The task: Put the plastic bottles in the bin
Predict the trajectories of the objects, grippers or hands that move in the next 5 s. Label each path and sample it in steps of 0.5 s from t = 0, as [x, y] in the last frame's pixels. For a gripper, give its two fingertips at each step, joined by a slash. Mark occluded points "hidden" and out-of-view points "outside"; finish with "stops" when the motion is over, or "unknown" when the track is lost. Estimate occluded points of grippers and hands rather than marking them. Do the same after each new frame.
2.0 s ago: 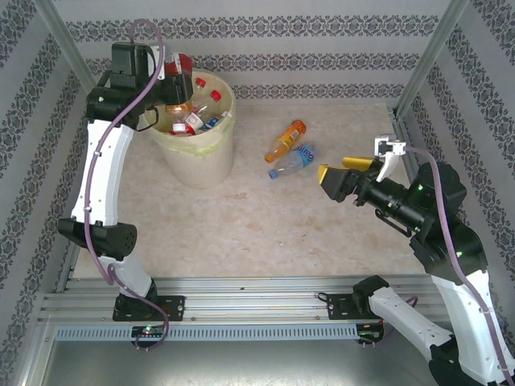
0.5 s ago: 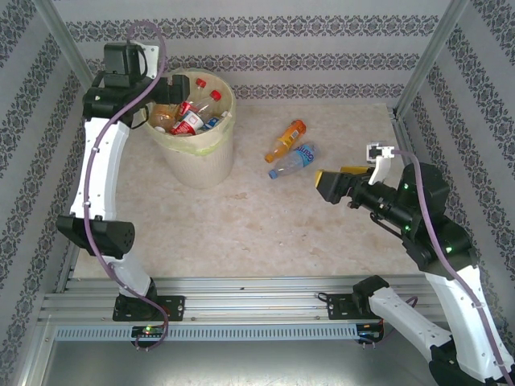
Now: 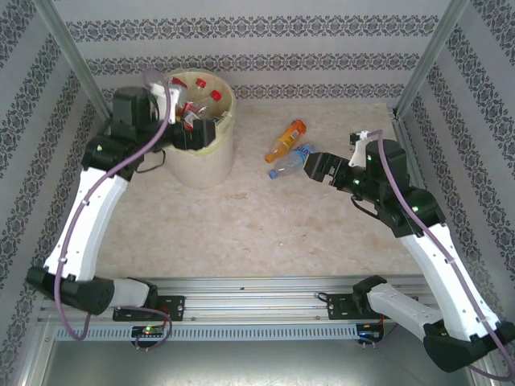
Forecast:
clear water bottle with blue cap: [294, 161] [294, 161] [294, 161] [294, 161] [293, 161] [294, 162] [301, 174] [304, 190] [300, 199] [297, 199] [293, 194]
robot's left gripper: [185, 121]/[213, 127] [221, 174]/[245, 183] [236, 184]/[259, 192] [242, 190]/[266, 198] [244, 192]/[267, 199] [244, 193]/[267, 200] [252, 195]/[276, 202] [261, 195]/[283, 202] [271, 192]/[290, 199] [283, 197]/[298, 203] [292, 199]/[300, 201]
robot's right gripper: [308, 161]/[333, 169] [309, 149]/[330, 166] [311, 149]/[328, 170] [300, 146]/[314, 166] [298, 147]/[310, 166] [299, 149]/[308, 163] [307, 155]/[318, 165] [307, 175]/[320, 183] [298, 184]/[311, 189] [296, 181]/[307, 187] [293, 178]/[304, 183]

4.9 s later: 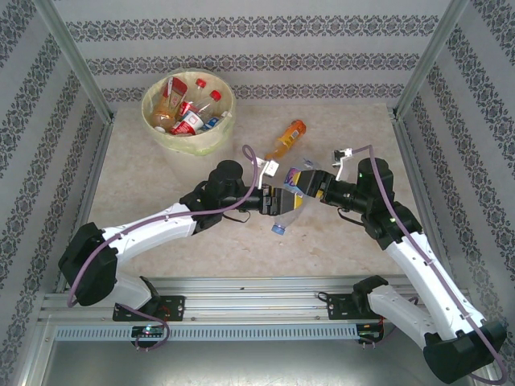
clear water bottle with blue cap: [294, 194] [292, 195] [261, 161] [230, 128] [202, 101] [190, 92] [187, 95] [187, 100] stops
robot's left gripper: [292, 198]/[301, 201] [291, 198]/[298, 201] [275, 195]/[284, 199] [228, 140]/[243, 142] [186, 103]/[204, 104] [178, 95]/[196, 97] [171, 101]/[196, 105] [168, 100]/[201, 103] [178, 127]/[208, 130] [215, 183]/[237, 188] [231, 204]/[253, 209]
robot's right gripper: [294, 178]/[304, 183] [292, 178]/[307, 185] [300, 176]/[315, 179] [311, 172]/[326, 169] [307, 176]/[323, 175] [304, 179]/[321, 179] [304, 181]/[321, 180] [303, 183]/[321, 184] [304, 181]/[324, 185] [303, 175]/[327, 185] [287, 164]/[310, 176]

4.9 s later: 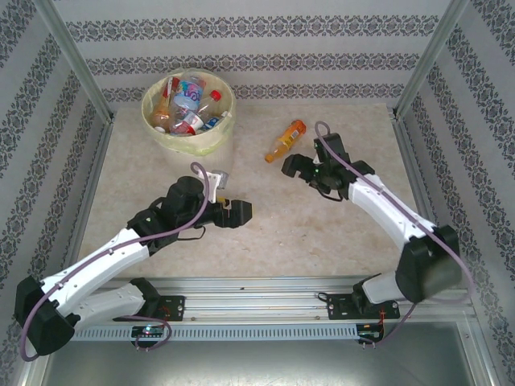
orange juice bottle with orange cap: [286, 140] [286, 140] [286, 140] [287, 141] [288, 145] [287, 161] [282, 180] [278, 188] [274, 196] [265, 189] [248, 160]
robot's left gripper: [230, 202]/[253, 207] [232, 209]/[254, 212] [233, 209]/[255, 212] [233, 209]/[255, 212] [232, 208]/[254, 210] [233, 210]/[255, 207] [247, 195]/[266, 188] [263, 186]/[277, 179] [266, 189]/[277, 181] [267, 190]/[276, 183] [267, 189]/[274, 185]
robot's right gripper: [288, 168]/[312, 180] [277, 147]/[298, 161] [271, 138]/[289, 152] [271, 143]/[288, 157] [274, 147]/[286, 156] [282, 169]/[295, 174] [277, 204]/[290, 205] [273, 216]/[283, 217] [269, 218]/[279, 219] [268, 219]/[278, 219] [266, 217]/[282, 218]

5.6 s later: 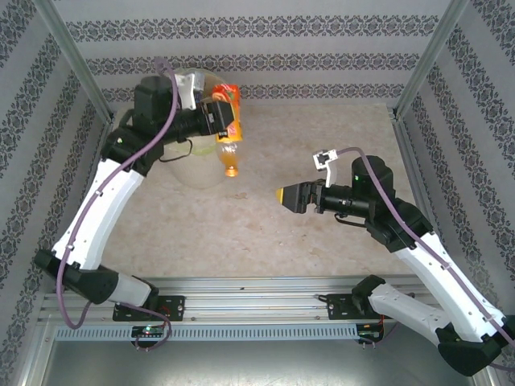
orange juice bottle with orange cap: [228, 126] [222, 119] [216, 111] [211, 104] [210, 106] [209, 108] stops
robot's left gripper: [222, 114]/[234, 112] [206, 88]/[222, 89] [196, 81]/[214, 84] [199, 89]/[221, 94] [199, 87]/[227, 93] [191, 87]/[224, 94] [185, 160]/[212, 167] [176, 192]/[205, 193] [166, 194]/[195, 193] [162, 192]/[192, 192] [162, 191]/[192, 192]
robot's right gripper: [277, 193]/[293, 189] [280, 196]/[299, 193] [281, 197]/[300, 195] [281, 197]/[300, 195] [281, 197]/[301, 194] [282, 195]/[301, 191] [290, 188]/[313, 187] [311, 188]/[340, 189] [330, 184]/[361, 184] [338, 187]/[367, 188] [333, 180]/[361, 181]

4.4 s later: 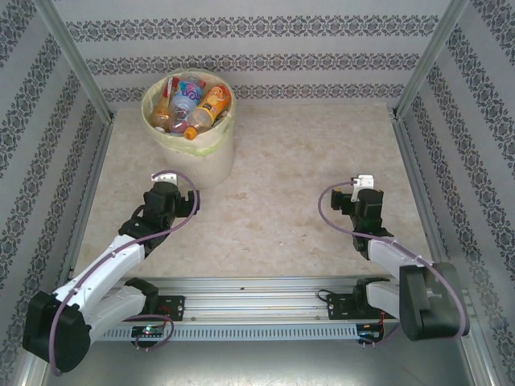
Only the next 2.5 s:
robot's left gripper: [162, 193]/[192, 193] [162, 191]/[192, 191] [158, 182]/[188, 186] [152, 184]/[180, 185] [153, 177]/[181, 178] [156, 179]/[183, 180]
robot's right gripper: [339, 189]/[368, 190] [333, 182]/[361, 182] [333, 173]/[361, 173] stops

